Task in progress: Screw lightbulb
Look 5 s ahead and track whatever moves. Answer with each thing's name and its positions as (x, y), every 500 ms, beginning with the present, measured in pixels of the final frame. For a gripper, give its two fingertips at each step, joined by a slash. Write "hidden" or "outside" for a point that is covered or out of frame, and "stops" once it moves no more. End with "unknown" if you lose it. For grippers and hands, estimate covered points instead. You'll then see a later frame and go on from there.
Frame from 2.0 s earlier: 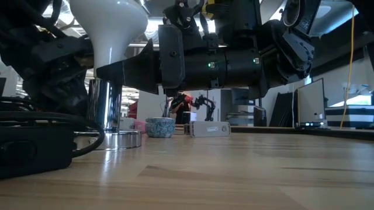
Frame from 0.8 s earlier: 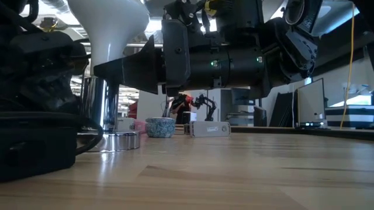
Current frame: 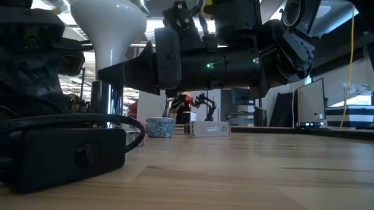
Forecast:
white lightbulb: (109, 34) (107, 31) (105, 30) (109, 27) (108, 29) (108, 28) (109, 28) (108, 31) stops
chrome lamp base: (108, 120) (106, 120) (105, 120) (99, 118) (103, 120) (96, 120) (94, 120) (99, 120) stops
black power cord with switch: (63, 152) (63, 152) (63, 151) (63, 151) (64, 152) (68, 156) (72, 158) (77, 160) (79, 160) (79, 160) (83, 160)
robot's left gripper: (58, 140)/(65, 124) (75, 133)/(84, 119) (87, 129)/(96, 123) (96, 128)/(105, 120) (87, 142)/(96, 136) (69, 146)/(77, 139) (63, 146)/(73, 135) (65, 144)/(75, 129) (72, 129)/(82, 117) (93, 126)/(102, 118) (87, 138)/(96, 132)

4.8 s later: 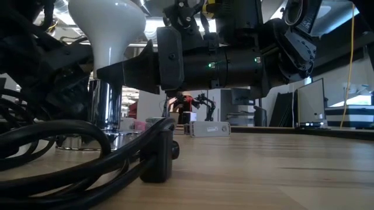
black power cord with switch: (79, 160) (88, 160) (108, 155) (124, 151) (124, 151) (125, 151) (129, 151) (132, 151) (132, 151) (132, 151) (152, 147)
robot's left gripper: (90, 136)/(100, 130) (73, 142)/(83, 135) (64, 142)/(75, 131) (52, 143)/(61, 128) (64, 130)/(74, 120) (93, 126)/(102, 121) (83, 131)/(92, 126) (85, 125)/(95, 118) (90, 121)/(100, 113) (85, 133)/(95, 127) (69, 139)/(78, 131)

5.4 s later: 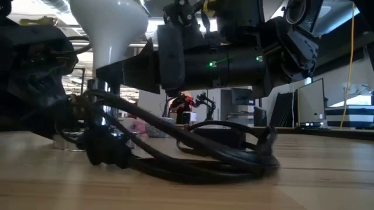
white lightbulb: (109, 32) (112, 38) (110, 37) (109, 37) (111, 35) (111, 35) (111, 36) (112, 38) (112, 39) (112, 40) (111, 37)
chrome lamp base: (100, 120) (107, 119) (106, 120) (106, 120) (103, 120) (107, 119) (109, 118) (109, 119) (110, 119) (111, 119) (108, 120)
black power cord with switch: (171, 143) (160, 142) (160, 142) (160, 142) (163, 142) (161, 141) stops
robot's left gripper: (60, 141)/(70, 128) (70, 133)/(82, 118) (82, 127)/(95, 117) (76, 140)/(89, 132) (67, 142)/(80, 131) (66, 143)/(80, 126) (67, 141)/(82, 124) (74, 136)/(88, 120) (80, 134)/(95, 124) (91, 133)/(104, 127) (74, 142)/(88, 135)
robot's right gripper: (98, 76)/(107, 79) (100, 77)/(109, 80) (99, 77)/(108, 80) (99, 77)/(108, 80) (101, 79)/(110, 82) (105, 82)/(115, 84) (102, 73)/(112, 77) (102, 77)/(112, 80) stops

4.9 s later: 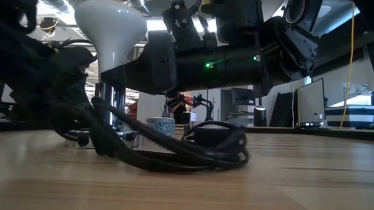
white lightbulb: (111, 37) (112, 38) (113, 40) (114, 40) (113, 39) (110, 34) (111, 28) (118, 23) (121, 21) (110, 25) (115, 23)
black power cord with switch: (160, 141) (160, 140) (160, 139) (160, 139) (159, 139) (160, 139) (171, 137) (184, 134) (193, 133) stops
robot's left gripper: (78, 141)/(91, 134) (65, 143)/(79, 133) (56, 143)/(70, 129) (57, 134)/(70, 118) (59, 133)/(72, 117) (55, 135)/(67, 120) (55, 135)/(67, 120) (55, 135)/(66, 120) (63, 125)/(71, 105) (64, 142)/(74, 124) (68, 149)/(79, 135)
robot's right gripper: (102, 78)/(112, 81) (102, 78)/(112, 81) (104, 80)/(114, 82) (104, 79)/(114, 82) (103, 80)/(113, 82) (97, 78)/(113, 82) (99, 73)/(104, 81) (110, 64)/(101, 77) (113, 69)/(101, 80) (103, 68)/(101, 78) (107, 69)/(101, 79)

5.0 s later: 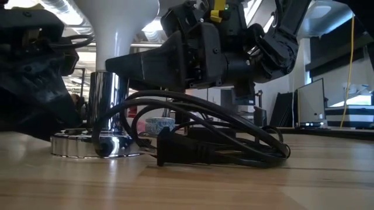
robot's left gripper: (68, 149)/(79, 135) (71, 151)/(81, 139) (74, 145)/(83, 132) (59, 146)/(69, 126) (48, 149)/(58, 126) (60, 150)/(72, 134) (65, 142)/(71, 132) (54, 114)/(57, 108) (64, 119)/(65, 116) (65, 137)/(66, 137) (61, 141)/(62, 141)
robot's right gripper: (107, 69)/(101, 79) (109, 68)/(100, 79) (105, 71)/(102, 84) (106, 71)/(102, 84) (104, 72)/(103, 85) (103, 74)/(104, 85) (104, 73)/(103, 85) (103, 74)/(103, 86) (103, 74)/(103, 86) (104, 73)/(103, 85) (111, 80)/(106, 92)

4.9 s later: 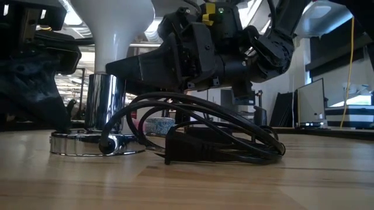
black power cord with switch: (196, 132) (195, 132) (195, 132) (189, 132) (187, 132) (187, 132) (184, 132) (184, 132) (168, 136) (146, 137) (146, 137)
robot's left gripper: (62, 141)/(62, 141) (61, 142)/(61, 142) (63, 141)/(63, 141) (69, 139)/(69, 139) (71, 138)/(71, 138) (73, 137)/(73, 136) (75, 135)/(75, 135) (76, 135)/(76, 135) (85, 135)/(85, 135) (92, 120)/(93, 120) (67, 103)/(67, 103)
robot's right gripper: (109, 81)/(106, 92) (129, 81)/(111, 96) (136, 103)/(120, 113) (143, 76)/(120, 91) (130, 75)/(114, 89) (117, 32)/(99, 51) (105, 53)/(94, 67) (103, 59)/(97, 66) stops

